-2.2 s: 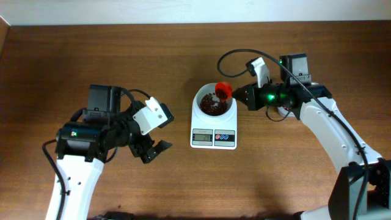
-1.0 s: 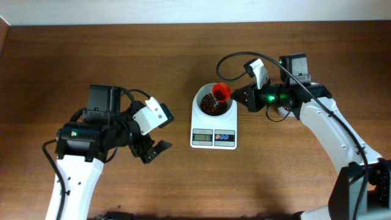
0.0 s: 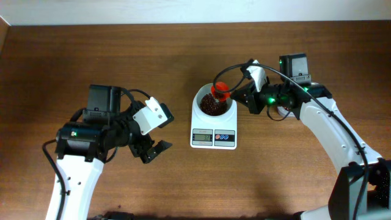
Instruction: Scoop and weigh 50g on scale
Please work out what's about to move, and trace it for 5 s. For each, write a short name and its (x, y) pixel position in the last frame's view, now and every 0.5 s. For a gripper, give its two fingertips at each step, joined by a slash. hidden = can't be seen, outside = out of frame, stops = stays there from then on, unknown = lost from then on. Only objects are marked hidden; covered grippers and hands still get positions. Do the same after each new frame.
red scoop: (222, 92) (221, 91) (219, 90) (218, 90) (217, 91) (213, 87) (213, 85) (219, 83) (238, 79) (280, 85) (316, 96)
robot's right gripper: (232, 95)/(232, 95) (230, 96)/(230, 96) (229, 94)/(229, 94) (229, 93)/(229, 93) (228, 96)/(228, 96) (226, 91)/(226, 90) (225, 91)/(225, 91) (238, 87)/(238, 87) (242, 86)/(242, 86) (291, 89)/(291, 89) (323, 101)/(323, 101)

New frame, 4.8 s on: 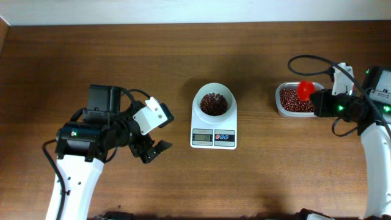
red scoop: (307, 91) (319, 99) (315, 99) (309, 100) (301, 101) (305, 100) (302, 98) (288, 92) (274, 86) (244, 91) (226, 96)
robot's right gripper: (313, 97)/(313, 97) (325, 102)/(325, 102) (320, 103)/(321, 103) (307, 103)/(308, 103) (302, 103)/(302, 103) (307, 103)/(307, 103) (315, 102)/(315, 102) (314, 96)/(314, 96) (292, 90)/(292, 90) (251, 95)/(251, 95) (238, 96)/(238, 96)

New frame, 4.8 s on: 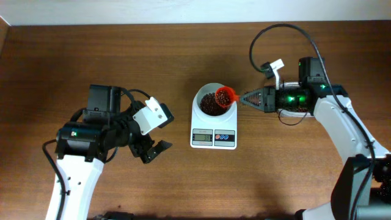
red scoop: (227, 97) (225, 92) stops
robot's right gripper: (240, 99)/(240, 99) (235, 95)/(235, 95) (236, 95)/(236, 95) (236, 92)/(236, 92) (236, 91)/(236, 91) (236, 92)/(237, 92) stops

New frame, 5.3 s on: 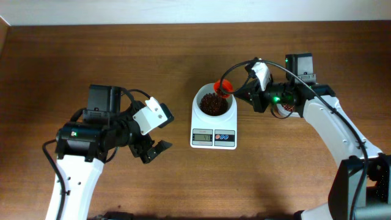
red scoop: (225, 89) (224, 89) (221, 90) (218, 91) (216, 92) (218, 92) (218, 91) (215, 90) (213, 87) (233, 78) (278, 85)
robot's right gripper: (235, 93)/(235, 93) (235, 93)/(235, 92) (233, 93)/(233, 93) (231, 94)/(231, 94) (226, 96)/(227, 96) (228, 95)/(228, 95) (228, 95)/(228, 95) (225, 94)/(225, 94) (224, 91)/(224, 91) (242, 81)/(242, 81) (294, 87)/(294, 87)

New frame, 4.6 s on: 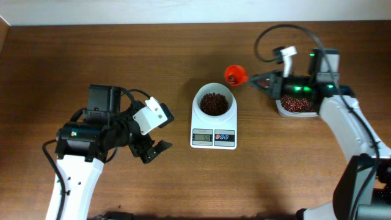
red scoop: (238, 76) (288, 87) (311, 92) (312, 91) (309, 74) (247, 80) (227, 89) (220, 96) (214, 102) (210, 105) (214, 99)
robot's right gripper: (250, 80)/(250, 80) (302, 91)/(302, 91) (323, 97)/(323, 97) (310, 97)/(310, 97) (314, 81)/(314, 81) (248, 88)/(248, 88) (223, 97)/(223, 97) (225, 100)/(225, 100) (217, 107)/(217, 107) (213, 108)/(213, 108) (222, 101)/(222, 101)

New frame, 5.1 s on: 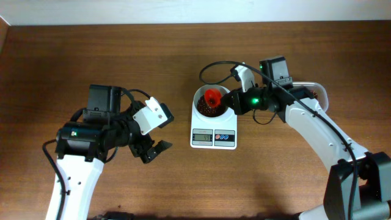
red scoop: (214, 98) (218, 96) (221, 94) (226, 94) (227, 97) (227, 98) (221, 101) (217, 103) (214, 104) stops
robot's right gripper: (222, 100)/(222, 100) (227, 97)/(227, 97) (229, 97)/(229, 97) (232, 96)/(232, 96) (233, 99)/(233, 99) (234, 101)/(235, 101) (230, 103)/(230, 103) (225, 106)/(225, 106) (221, 107)/(221, 107) (221, 105)/(221, 105) (221, 102)/(221, 102)

